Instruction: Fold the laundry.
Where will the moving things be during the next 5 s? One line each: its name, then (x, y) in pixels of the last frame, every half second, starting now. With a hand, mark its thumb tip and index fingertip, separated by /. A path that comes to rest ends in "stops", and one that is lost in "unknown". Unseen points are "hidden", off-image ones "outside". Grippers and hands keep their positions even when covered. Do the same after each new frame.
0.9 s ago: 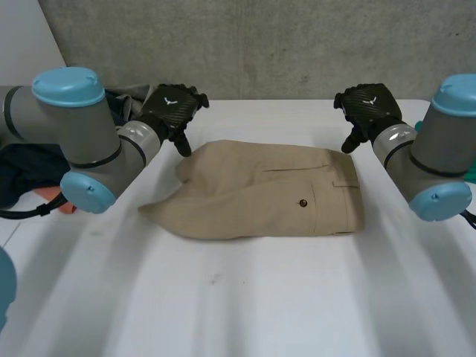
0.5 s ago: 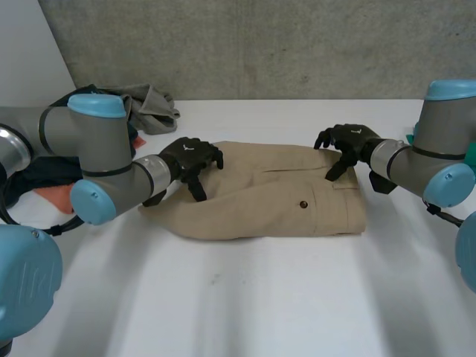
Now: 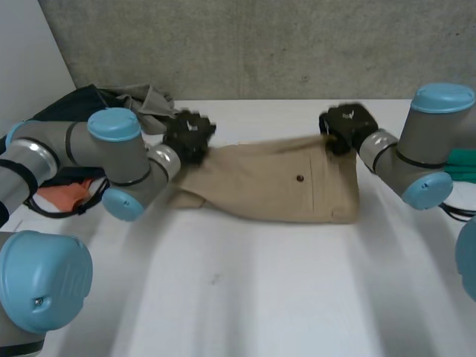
khaki shorts: (271, 179) (293, 97) (300, 107) (304, 141) (305, 117) (305, 79) (312, 93) (305, 122) (287, 135) (262, 146) (250, 131)
left robot hand: (199, 158)/(209, 144) (148, 44)/(161, 36) (178, 99)/(184, 80) (228, 196)/(225, 161) outside outside (152, 106)/(159, 51) (199, 172)/(193, 119) (203, 186)/(189, 140) (127, 99)/(115, 65) (129, 94)/(123, 69)
right robot hand: (332, 150)/(324, 136) (354, 52)/(348, 34) (336, 50)/(329, 32) (309, 73)/(299, 55) outside outside (351, 60)/(343, 42) (319, 69)/(309, 48) (315, 83)/(304, 59) (365, 101)/(354, 78) (362, 103)/(352, 82)

